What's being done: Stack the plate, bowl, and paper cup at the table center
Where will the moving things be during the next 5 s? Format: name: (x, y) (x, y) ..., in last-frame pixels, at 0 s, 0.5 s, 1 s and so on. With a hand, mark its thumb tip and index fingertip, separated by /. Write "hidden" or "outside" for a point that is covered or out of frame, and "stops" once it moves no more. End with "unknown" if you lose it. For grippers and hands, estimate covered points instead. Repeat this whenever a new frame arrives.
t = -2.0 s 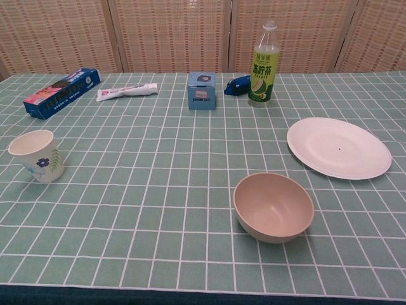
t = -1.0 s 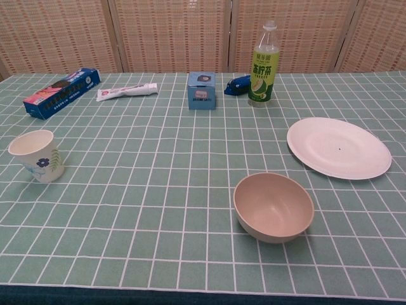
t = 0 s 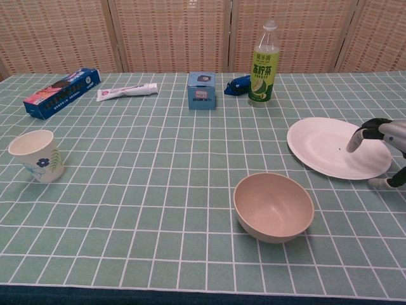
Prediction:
white paper plate: (339, 148) (338, 147) (332, 140) (324, 128) (313, 114) (226, 107) (155, 127) (143, 146) (160, 159) (170, 178) (170, 178)
right robot hand: (369, 182)/(350, 150) (361, 182)/(341, 151) (346, 169)/(334, 155) (330, 141)/(324, 133) (316, 114)/(313, 108) (231, 98)/(227, 93) (157, 116)/(152, 110) (146, 141)/(137, 131) (182, 161)/(148, 125) (231, 182)/(172, 113) (291, 194)/(234, 136)

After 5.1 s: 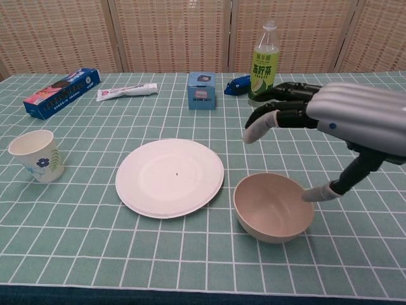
pink bowl: (273, 207) (273, 207) (269, 201) (255, 168) (214, 152) (180, 157) (179, 161) stops
right robot hand: (303, 197)/(246, 140) (327, 227)/(284, 188) (306, 225)/(297, 211) (275, 205)/(278, 196) (227, 187)/(230, 178) (190, 187)/(192, 178) (191, 181)/(186, 173) (224, 149)/(208, 137) outside outside outside
left robot hand: outside outside outside outside outside outside outside outside outside (0, 156)/(37, 109) (16, 163)/(59, 124)

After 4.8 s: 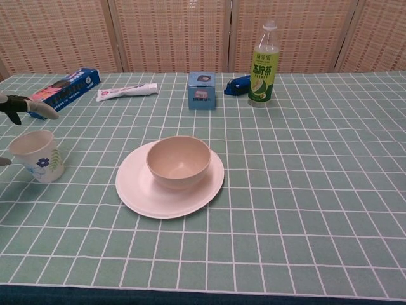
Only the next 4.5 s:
floral paper cup: (37, 156) (37, 156) (39, 153) (51, 129) (121, 111) (159, 136) (169, 147) (175, 152) (178, 155) (178, 155)
left robot hand: (10, 162)/(57, 118) (28, 166)/(64, 136) (39, 164)/(62, 146) (51, 141)/(74, 123) (119, 124)/(146, 104) (157, 150)/(183, 130) (145, 152)/(173, 126) (72, 129)/(101, 89) (33, 117)/(63, 69) outside

